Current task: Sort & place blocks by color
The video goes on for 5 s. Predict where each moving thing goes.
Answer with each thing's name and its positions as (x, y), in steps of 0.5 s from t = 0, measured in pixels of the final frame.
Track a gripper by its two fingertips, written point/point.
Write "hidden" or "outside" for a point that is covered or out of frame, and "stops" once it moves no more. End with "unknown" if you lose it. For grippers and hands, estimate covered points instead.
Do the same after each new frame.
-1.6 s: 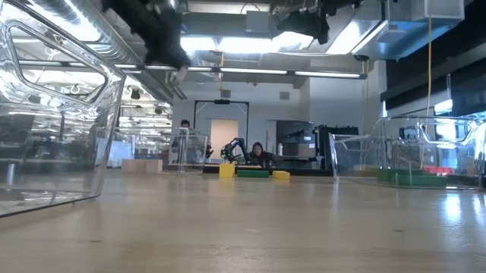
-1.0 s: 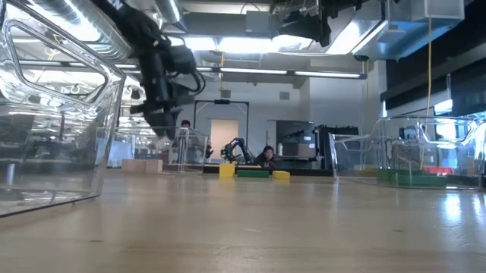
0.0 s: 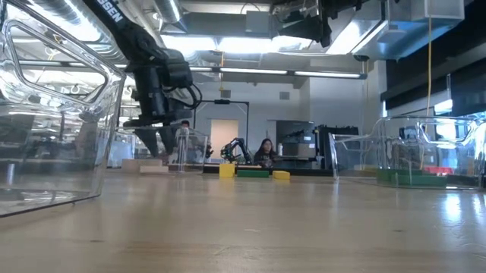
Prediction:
flat yellow block: (281, 175) (281, 175) (281, 175) (281, 175) (281, 175) (281, 175) (281, 175) (281, 175) (282, 175) (283, 142) (265, 59)
robot's left gripper: (158, 153)/(171, 152) (194, 107)/(205, 99) (201, 9)/outside outside outside outside outside outside stops
robot's right gripper: (271, 5)/(279, 35) (272, 6)/(279, 35) (272, 5)/(279, 35) (271, 5)/(279, 34) (271, 4)/(278, 34) (263, 35)/(281, 56) (262, 139)/(286, 139) (269, 166)/(291, 166) (275, 179)/(294, 179) (289, 165)/(298, 164) (258, 61)/(264, 70)

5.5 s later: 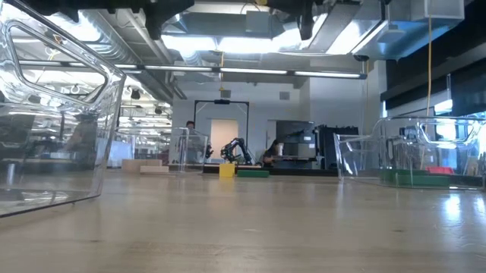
robot's left gripper: (194, 1)/outside (194, 1)/outside (197, 3)/outside outside outside outside outside outside stops
robot's right gripper: outside outside outside outside outside outside outside outside/(288, 1) stops

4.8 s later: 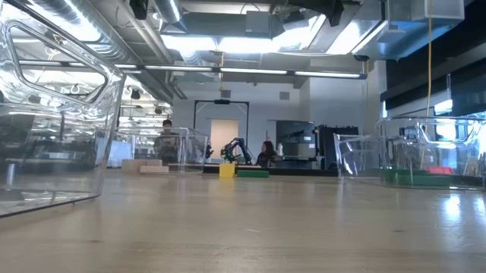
robot's right gripper: outside/(288, 2) outside/(288, 4) outside/(288, 4) outside/(292, 15) stops

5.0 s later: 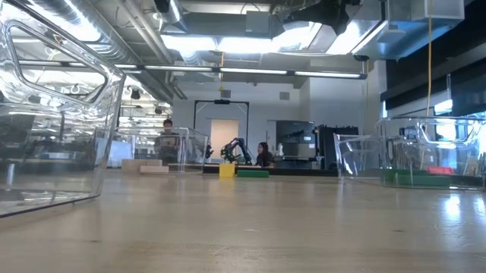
robot's right gripper: outside/(293, 18) outside/(292, 16) outside/(292, 17) (252, 83)/(261, 94) (249, 147)/(262, 155) (255, 165)/(270, 169) (259, 175)/(267, 176) (270, 175)/(270, 175) (248, 158)/(248, 158) (251, 169)/(251, 169) (257, 167)/(257, 167)

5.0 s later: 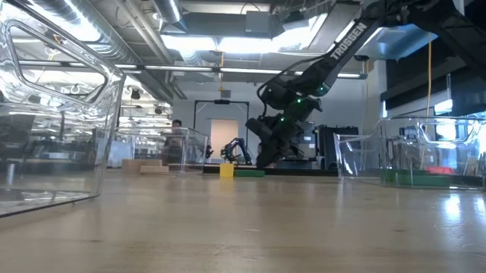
long green block: (249, 173) (257, 174) (265, 175) (272, 176) (271, 180) (273, 181) (274, 181) (274, 181) (275, 182) (288, 182) (307, 144)
robot's right gripper: (257, 167)/(257, 167) (254, 165)/(254, 165) (264, 171)/(264, 171) (284, 174)/(284, 174) (278, 178)/(278, 178) (302, 154)/(302, 154) (286, 79)/(285, 82) (275, 142)/(262, 143) (289, 189)/(276, 183) (291, 189)/(286, 188) (326, 160)/(322, 162)

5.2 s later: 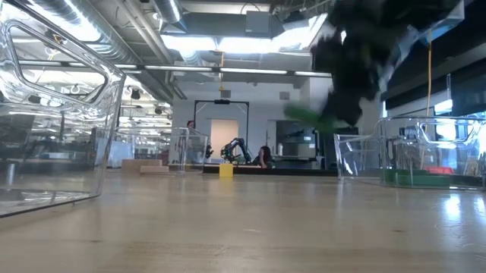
long green block: (314, 119) (312, 91) (310, 63) (356, 115) (392, 164) (393, 175) stops
robot's left gripper: outside outside outside outside outside outside outside outside (213, 1)/outside (246, 85)/(249, 83) (230, 145)/(231, 149)
robot's right gripper: (318, 128)/(317, 134) (277, 12)/(276, 24) (285, 31)/(286, 41) (386, 121)/(391, 121) (388, 165)/(395, 165) (385, 165)/(399, 165) (325, 54)/(330, 70) outside/(308, 2) stops

